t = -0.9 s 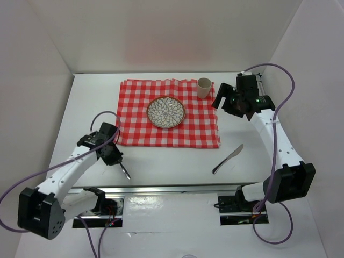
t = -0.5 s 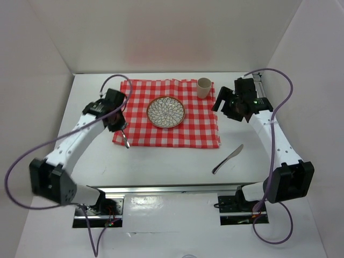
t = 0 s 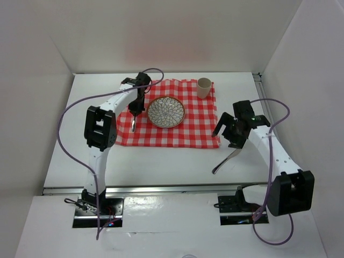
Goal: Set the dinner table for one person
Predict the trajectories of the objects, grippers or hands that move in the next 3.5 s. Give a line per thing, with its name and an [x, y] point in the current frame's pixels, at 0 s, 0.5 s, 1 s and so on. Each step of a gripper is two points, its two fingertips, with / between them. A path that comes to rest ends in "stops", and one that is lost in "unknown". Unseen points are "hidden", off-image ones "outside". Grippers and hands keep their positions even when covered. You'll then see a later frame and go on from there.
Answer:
silver table knife: [228, 158] [228, 158] [228, 158] [228, 158] [224, 150] [209, 126] [201, 119] [200, 117]
robot's left gripper: [134, 115]/[135, 115] [131, 118]/[137, 119] [127, 105]/[136, 104] [123, 110]/[133, 109] [123, 110]/[133, 107] [124, 109]/[133, 107] [122, 109]/[132, 107] [120, 111]/[130, 109]
robot's right gripper: [213, 136]/[229, 145] [216, 148]/[230, 160] [213, 160]/[222, 168] [217, 161]/[223, 166] [222, 159]/[224, 161] [208, 125]/[211, 126] [199, 128]/[202, 128] [199, 126]/[202, 126]

